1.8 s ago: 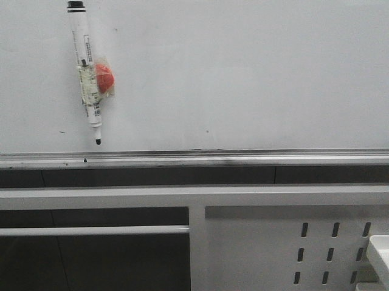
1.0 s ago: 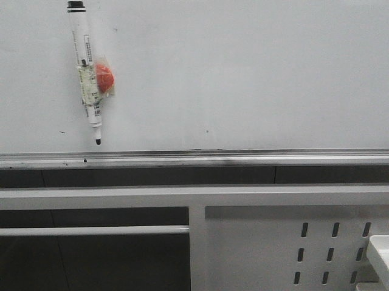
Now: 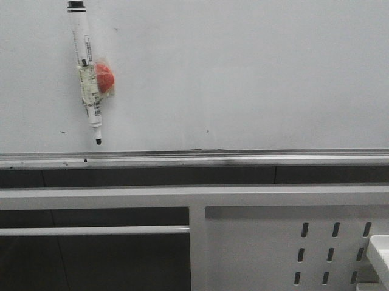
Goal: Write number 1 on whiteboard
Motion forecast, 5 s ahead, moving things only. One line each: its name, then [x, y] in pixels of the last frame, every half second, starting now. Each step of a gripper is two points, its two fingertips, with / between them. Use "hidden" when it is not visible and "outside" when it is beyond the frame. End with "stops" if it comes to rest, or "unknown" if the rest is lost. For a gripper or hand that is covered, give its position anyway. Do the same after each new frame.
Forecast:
white marker with taped red magnet: [88, 73] [88, 73] [88, 73] [88, 73] [88, 73] [88, 73] [89, 73] [89, 72] [129, 95] [110, 109] [106, 109]
left gripper: outside outside outside outside outside [100, 108]/[63, 99] [120, 128]/[64, 116] [119, 119]/[84, 113] [149, 156]/[126, 148] [103, 167]/[81, 146] [95, 164]/[73, 138]
right gripper: outside outside outside outside outside outside outside outside outside [213, 99]/[243, 91] [138, 102]/[193, 88]

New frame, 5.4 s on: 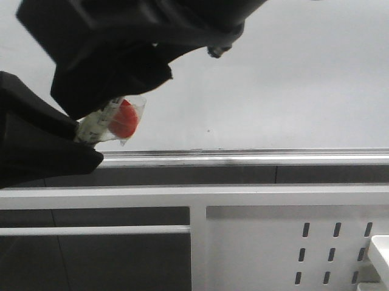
white marker with taped red magnet: [109, 108] [111, 108] [106, 102] [101, 95] [140, 60] [182, 5] [215, 2] [230, 4] [209, 21] [179, 31] [149, 42]
left gripper: [100, 160]/[78, 133] [101, 160]/[79, 133] [66, 136]/[44, 104] [30, 112]/[10, 74] outside outside outside outside outside outside outside
right gripper: [64, 106]/[143, 85] [88, 104]/[119, 97] [83, 96]/[114, 90] [78, 88]/[109, 83] [129, 49]/[153, 49] [167, 0]/[187, 0] outside [230, 0]/[248, 0] [203, 12]/[224, 8] [169, 21]/[193, 19] [134, 30]/[161, 27]

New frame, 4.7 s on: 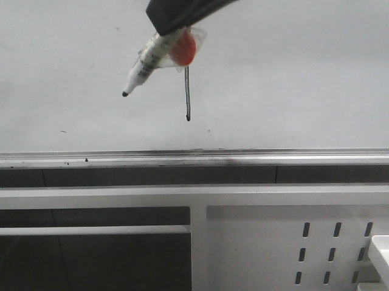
white marker with taped red magnet: [168, 36] [136, 46] [126, 45] [125, 44] [119, 52] [48, 49] [5, 56] [30, 111] [47, 82] [50, 77] [50, 76]
left gripper: outside [77, 101]/[65, 68] [102, 100]/[87, 70] [113, 100]/[97, 75] [107, 112]/[91, 91] [52, 102]/[35, 93] [10, 104]/[4, 101] [45, 155]/[26, 152] [70, 127]/[51, 124] [77, 116]/[56, 113] [63, 115]/[22, 107]
right gripper: [156, 25]/[180, 23] [120, 33]/[149, 29] [108, 32]/[140, 28] [106, 30]/[139, 27] outside outside outside outside outside outside outside

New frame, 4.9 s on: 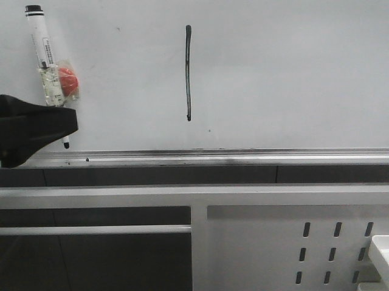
left gripper: [77, 121]/[27, 112] [8, 91]/[0, 85] [21, 86]/[0, 80] outside outside outside outside outside outside outside outside

